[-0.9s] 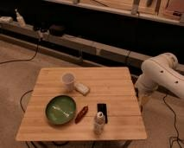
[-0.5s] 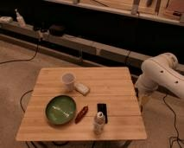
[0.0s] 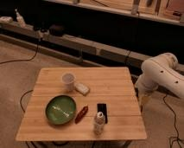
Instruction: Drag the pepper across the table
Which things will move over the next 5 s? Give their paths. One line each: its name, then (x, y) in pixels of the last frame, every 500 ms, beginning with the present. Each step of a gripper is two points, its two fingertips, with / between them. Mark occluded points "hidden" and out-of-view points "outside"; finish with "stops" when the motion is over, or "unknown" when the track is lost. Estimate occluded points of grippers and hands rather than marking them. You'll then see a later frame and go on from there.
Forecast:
robot's right gripper: (141, 106)/(137, 89) (141, 106)/(137, 89) (141, 106)/(137, 89) (136, 98)/(129, 82) (121, 90)/(110, 78) (108, 94)/(96, 83) (108, 94)/(96, 83) (94, 99)/(82, 90) (93, 103)/(80, 95) (93, 104)/(80, 96) (91, 111)/(79, 103)

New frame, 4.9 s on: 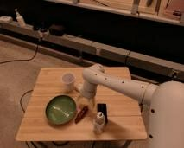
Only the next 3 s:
red chili pepper: (82, 114) (80, 114) (79, 114) (78, 114) (83, 111) (95, 106) (111, 101)
green bowl: (61, 110) (59, 110) (57, 111) (56, 111) stops
black smartphone: (102, 113) (102, 113) (102, 113) (102, 113) (102, 113) (104, 113) (106, 113)
robot's right gripper: (92, 110)/(79, 101) (90, 115)/(77, 107) (86, 114)/(73, 107) (83, 113)/(75, 109) (88, 111)/(81, 106) (100, 108)/(94, 102) (115, 105)/(111, 97)

